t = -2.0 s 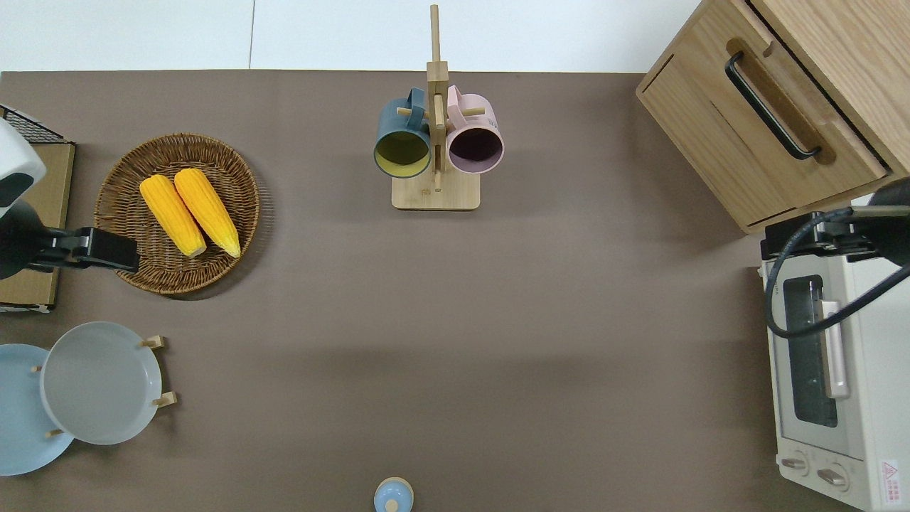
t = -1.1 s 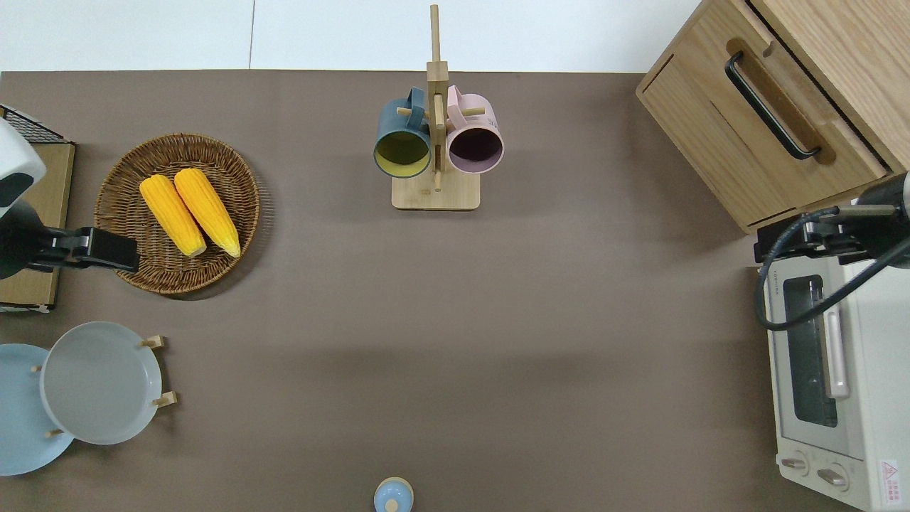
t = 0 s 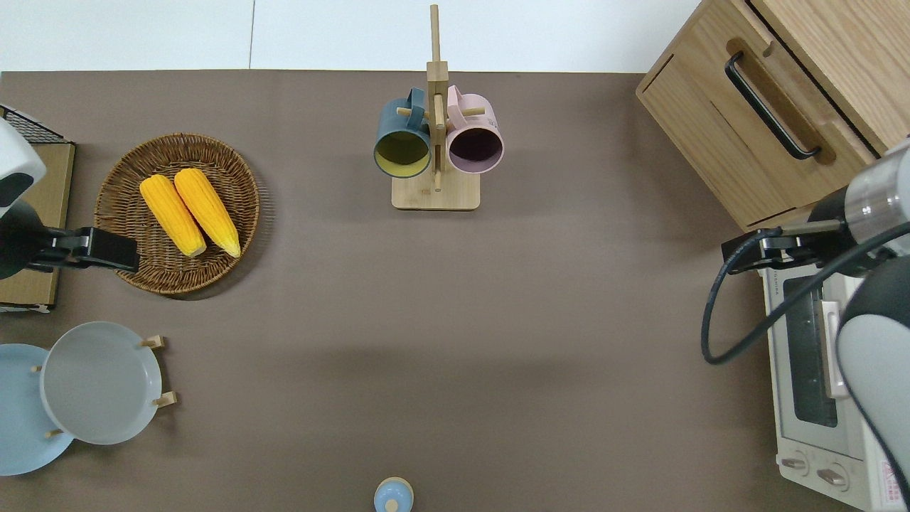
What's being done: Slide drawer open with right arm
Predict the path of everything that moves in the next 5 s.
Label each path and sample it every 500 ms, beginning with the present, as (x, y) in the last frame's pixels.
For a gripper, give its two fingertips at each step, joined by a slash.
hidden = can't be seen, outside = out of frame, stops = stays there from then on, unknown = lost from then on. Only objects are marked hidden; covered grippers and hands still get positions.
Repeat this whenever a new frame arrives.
robot's right gripper: (819, 259)/(737, 265) (815, 248)/(720, 262) (821, 224)/(726, 246) (801, 188)/(719, 218) (772, 144)/(706, 179) (772, 124)/(720, 155) (787, 108)/(740, 138) (796, 92)/(751, 122) (791, 86)/(754, 114) (775, 93)/(767, 99) (771, 94)/(763, 100)

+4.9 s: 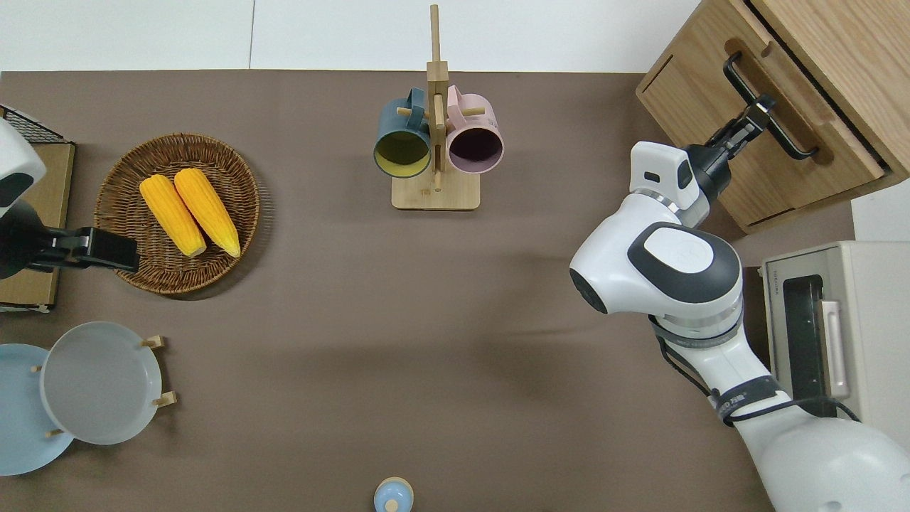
wooden drawer with black handle: (847, 67) (813, 89) (778, 111) (749, 129) (733, 140) (723, 146) (713, 152) stops
small green packet: hidden hidden hidden (715, 172) (698, 183) (687, 190) (676, 198) stops
robot's right gripper: (772, 93)/(764, 99) (743, 113)/(735, 119) (696, 146)/(690, 151) (660, 170)/(654, 174) (642, 182)/(636, 186) (631, 191)/(625, 195) (619, 198)/(614, 202) (615, 198)/(603, 208) (609, 200)/(586, 219) (586, 202)/(560, 222) (562, 229)/(512, 247)

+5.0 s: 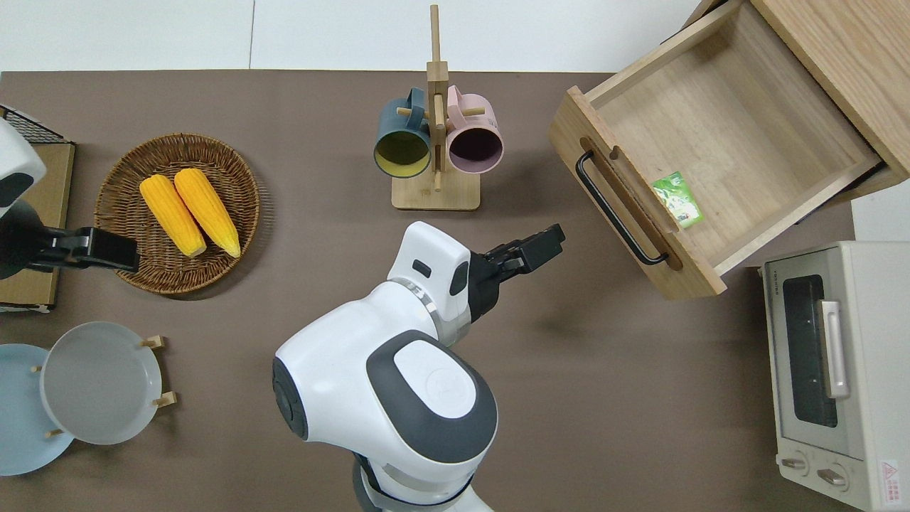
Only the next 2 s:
robot's right gripper: (562, 229)/(512, 247) (596, 248)/(524, 258) (686, 253)/(601, 253) (773, 254)/(690, 257) (814, 255)/(737, 256)

